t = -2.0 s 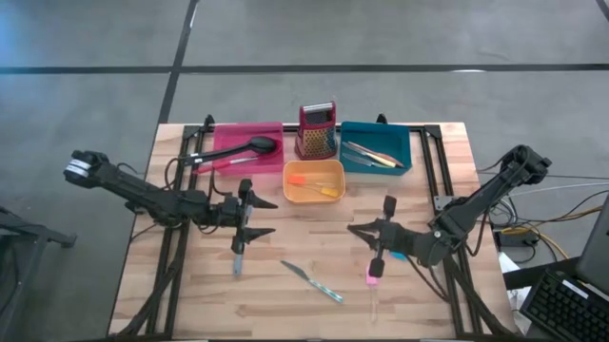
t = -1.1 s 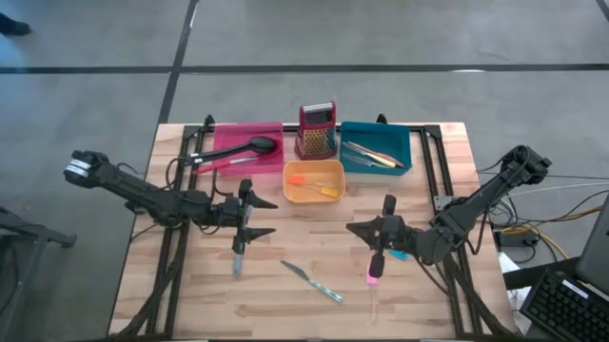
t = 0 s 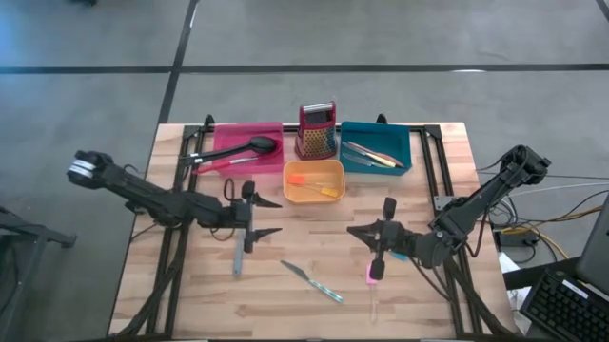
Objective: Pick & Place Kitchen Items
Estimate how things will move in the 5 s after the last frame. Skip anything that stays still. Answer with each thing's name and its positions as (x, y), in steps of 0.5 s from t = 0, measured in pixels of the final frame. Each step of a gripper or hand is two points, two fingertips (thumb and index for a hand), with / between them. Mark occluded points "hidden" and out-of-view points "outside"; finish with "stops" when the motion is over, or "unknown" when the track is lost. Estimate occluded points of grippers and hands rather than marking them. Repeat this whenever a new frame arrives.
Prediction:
robot's left gripper: (282, 207)/(282, 229) (291, 225)/(289, 248) (288, 230)/(287, 253) (287, 236)/(285, 253) (282, 240)/(282, 247) stops

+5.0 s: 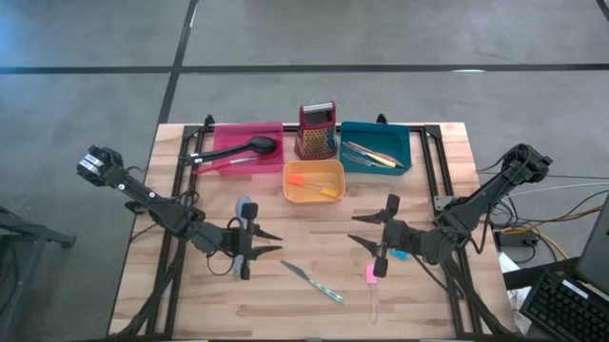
robot's left gripper: (282, 240)/(282, 246) (281, 231)/(281, 237) (270, 229)/(270, 236) stops

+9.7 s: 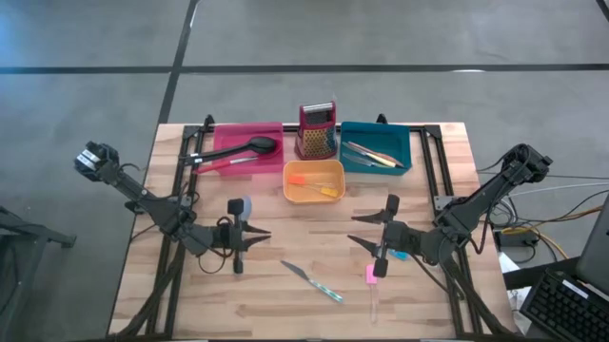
human hand: outside outside outside outside outside outside (54, 269)/(69, 285) (74, 152)/(76, 163) outside (155, 105)/(165, 107) outside
robot's left gripper: (271, 232)/(271, 236) (271, 232)/(271, 235) (270, 232)/(271, 234) (270, 227)/(270, 230) (270, 227)/(271, 230) (265, 227)/(265, 231) (239, 236)/(245, 247) (233, 243)/(243, 251) (233, 255)/(245, 262) (229, 250)/(242, 256) (228, 246)/(232, 248)

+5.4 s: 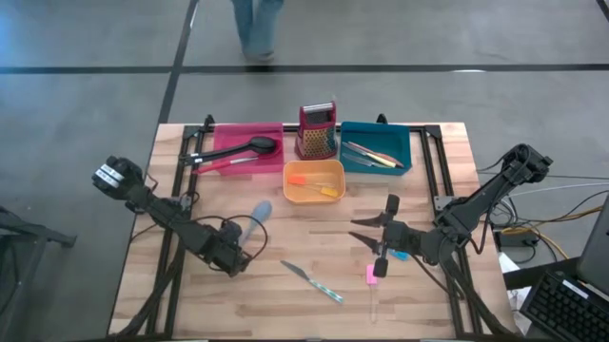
blue-grey serving spoon: (246, 232) (245, 216) (235, 187) (228, 162) (228, 149) (226, 154) (225, 158) stops
robot's left gripper: (230, 246)/(233, 249) (232, 232)/(236, 235) (210, 201)/(214, 204) (201, 166)/(204, 170) (208, 153)/(209, 157) (203, 155)/(204, 159) (203, 154)/(206, 165) (208, 155)/(214, 168) (240, 163)/(244, 175) (263, 209)/(257, 226) (270, 227)/(266, 245)
robot's right gripper: (349, 231)/(351, 222) (349, 229)/(350, 225) (349, 228)/(350, 225) (349, 231)/(350, 223) (348, 232)/(351, 222) (348, 234)/(351, 220) (348, 235)/(352, 219) (348, 233)/(351, 220) (349, 231)/(351, 222) (349, 229)/(350, 224) (350, 258)/(349, 255)

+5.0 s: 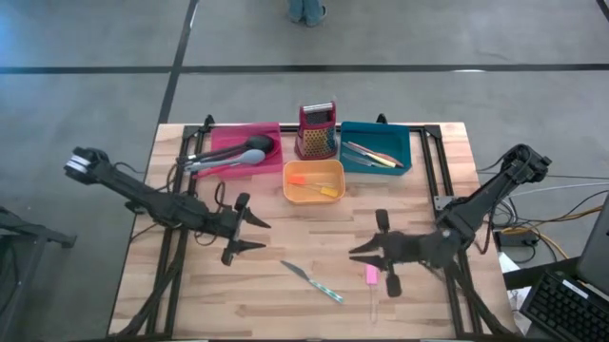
blue silicone brush: hidden hidden hidden (410, 260) (410, 260) (411, 259) (406, 254) (395, 248) (369, 215) (342, 188) (321, 177)
robot's right gripper: (350, 258)/(349, 255) (378, 265)/(379, 260) (401, 263)/(403, 257) (401, 257)/(407, 250) (398, 258)/(408, 247) (398, 255)/(405, 248) (402, 252)/(403, 251) (386, 249)/(387, 248) (355, 217)/(356, 216) (324, 186)/(325, 185) (307, 176)/(308, 175)

